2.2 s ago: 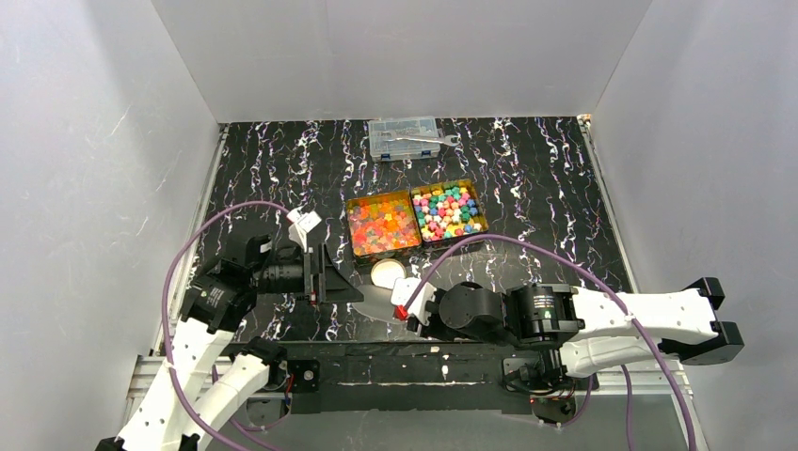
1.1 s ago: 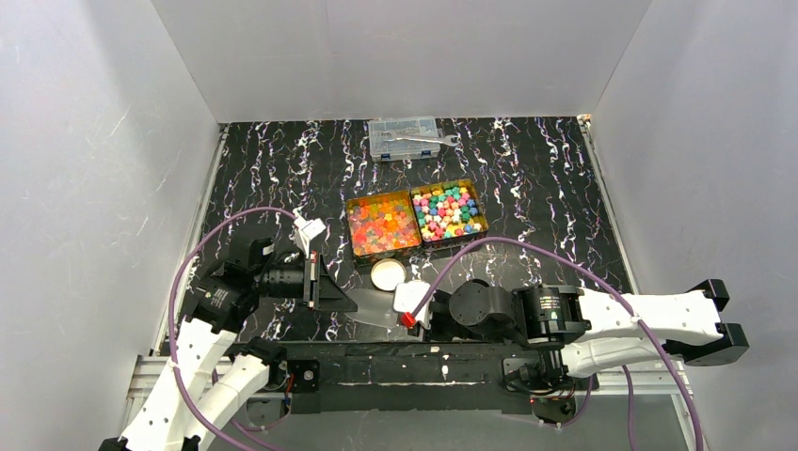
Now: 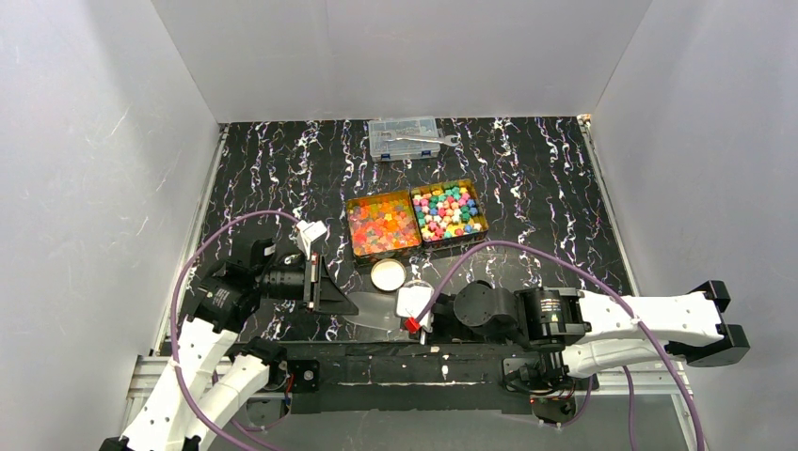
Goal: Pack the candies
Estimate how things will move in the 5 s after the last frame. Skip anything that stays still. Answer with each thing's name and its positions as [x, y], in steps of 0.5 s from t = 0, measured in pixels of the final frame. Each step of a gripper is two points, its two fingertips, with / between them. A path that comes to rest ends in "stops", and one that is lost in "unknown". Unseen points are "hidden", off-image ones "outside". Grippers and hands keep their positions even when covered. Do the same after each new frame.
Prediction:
clear plastic scoop: [391, 313] [397, 289] [404, 262] [407, 241] [400, 241] [398, 239] [392, 237] [388, 236] [392, 235] [398, 236] [404, 237]
robot's left gripper: [358, 311]/[358, 311] [357, 300]/[367, 300] [337, 269]/[362, 271] [306, 263]/[338, 266] [311, 276]/[342, 280] stops
robot's right gripper: [402, 324]/[404, 309] [399, 313]/[403, 298] [415, 275]/[422, 262] [419, 234]/[426, 223] [423, 235]/[428, 224] [423, 238]/[428, 227] [416, 240]/[421, 230] [398, 238]/[402, 229] [387, 237]/[393, 229] [390, 238]/[397, 230] [397, 242]/[404, 234]

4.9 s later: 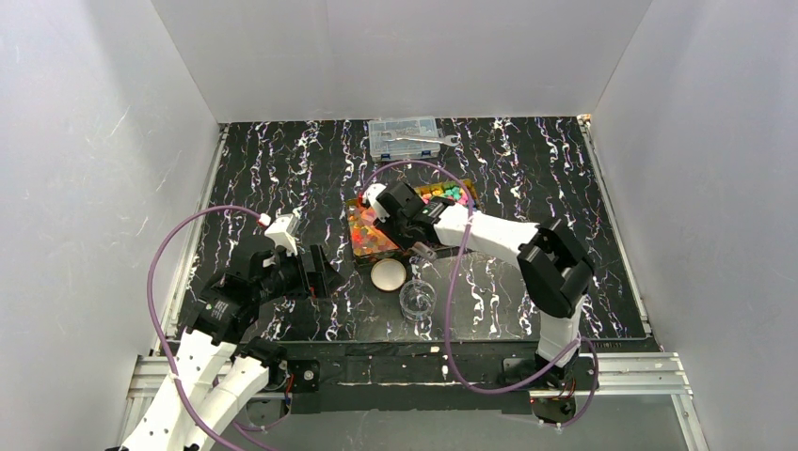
clear plastic scoop: [403, 237] [410, 237] [423, 256] [435, 290] [444, 303] [450, 315] [451, 315] [449, 307] [445, 292] [434, 270] [419, 246]
robot's right gripper: [398, 241]/[405, 233] [406, 241]/[414, 233] [417, 264]/[425, 255] [440, 302]/[448, 292] [458, 317]/[467, 307] [461, 326]/[469, 315] [460, 327]/[467, 317] [460, 322]/[468, 312] [460, 322]/[468, 312] [450, 301]/[458, 291] [432, 270]/[439, 260]

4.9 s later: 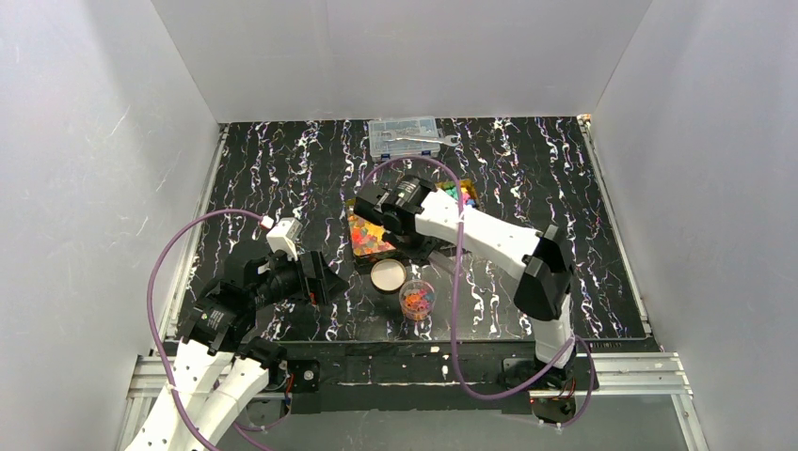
clear plastic scoop: [423, 249] [409, 238] [402, 238] [395, 237] [388, 237] [385, 238] [383, 238] [387, 237] [392, 236] [398, 235] [404, 234]
robot's right gripper: [429, 262]/[437, 252] [418, 246]/[425, 237] [420, 245]/[426, 236] [417, 243]/[423, 234] [410, 237]/[415, 228] [401, 233]/[406, 223] [391, 232]/[395, 222] [388, 236]/[393, 227] [394, 238]/[400, 230] [400, 238]/[407, 230] [408, 240]/[416, 232]

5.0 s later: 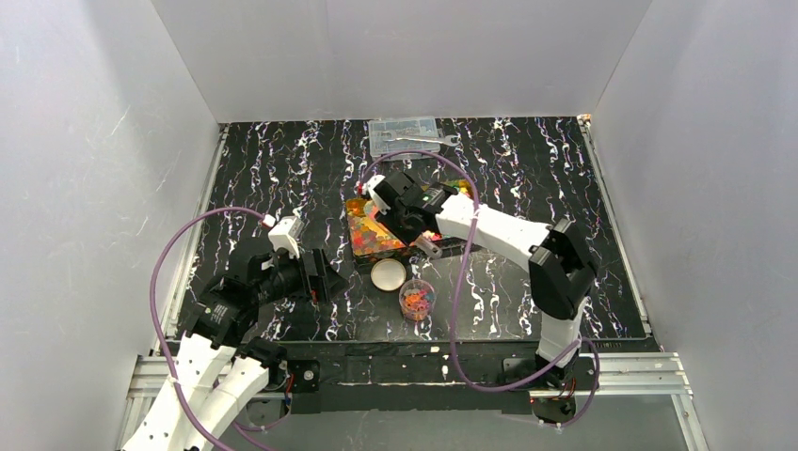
clear plastic scoop: [404, 233] [414, 249] [424, 283] [443, 309] [448, 318] [447, 319] [448, 318] [452, 311] [454, 289] [452, 252] [448, 229]
robot's right gripper: [403, 237]/[410, 228] [412, 258]/[420, 249] [427, 293]/[435, 283] [451, 324]/[460, 314] [458, 336]/[467, 327] [455, 331]/[464, 322] [452, 331]/[462, 323] [455, 326]/[465, 318] [453, 291]/[463, 283] [463, 240]/[472, 231] [480, 222]/[486, 211]

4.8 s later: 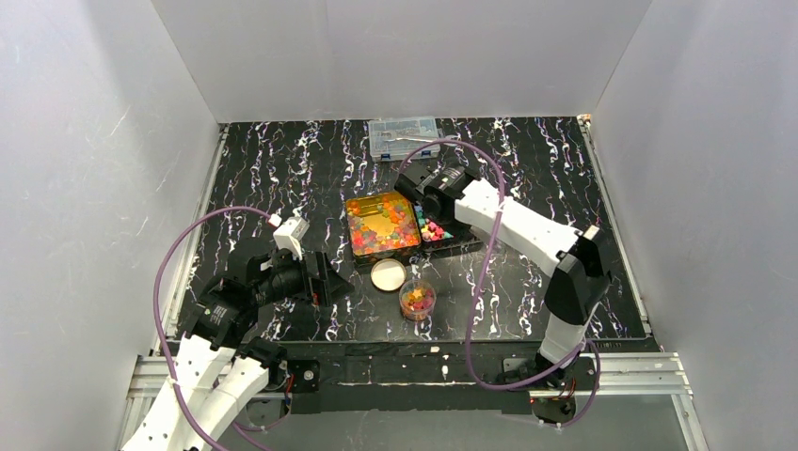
robot's right gripper: [470, 230]/[477, 220] [486, 216]/[491, 205] [490, 217]/[493, 207] [488, 224]/[491, 213] [482, 228]/[486, 218] [463, 229]/[467, 219] [456, 228]/[461, 219] [449, 227]/[455, 220] [452, 231]/[459, 224] [457, 235]/[465, 228] [459, 229]/[468, 222]

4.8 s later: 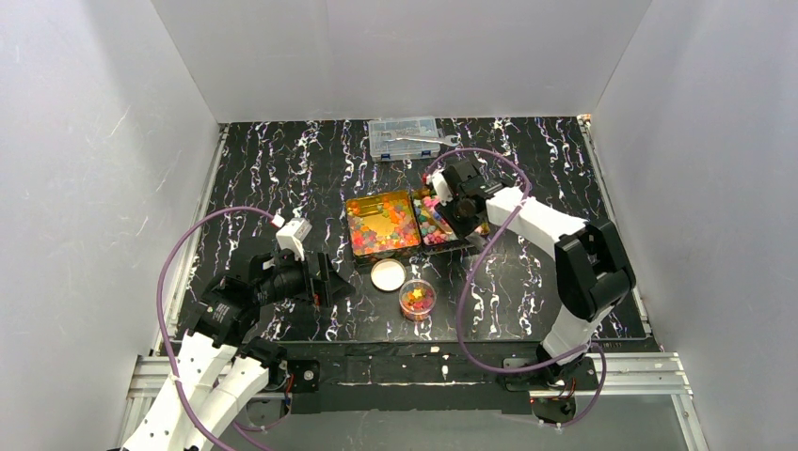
clear plastic scoop: [455, 228] [453, 245] [450, 262] [448, 278] [457, 307] [458, 316] [456, 318] [454, 317] [454, 316] [451, 316] [433, 318]
robot's left gripper: [330, 281]/[355, 290] [330, 281]/[355, 289] [330, 281]/[355, 290] [329, 280]/[354, 289] [328, 280]/[353, 290] [328, 280]/[353, 290] [328, 279]/[353, 291] [331, 281]/[354, 294] [333, 283]/[356, 297] [338, 286]/[360, 300] [346, 292]/[367, 299]
robot's right gripper: [458, 234]/[466, 227] [460, 227]/[469, 221] [446, 253]/[455, 244] [450, 292]/[459, 284] [463, 323]/[471, 314] [461, 329]/[470, 319] [458, 329]/[466, 319] [459, 328]/[468, 319] [457, 327]/[467, 319] [453, 326]/[461, 316] [435, 329]/[439, 317]

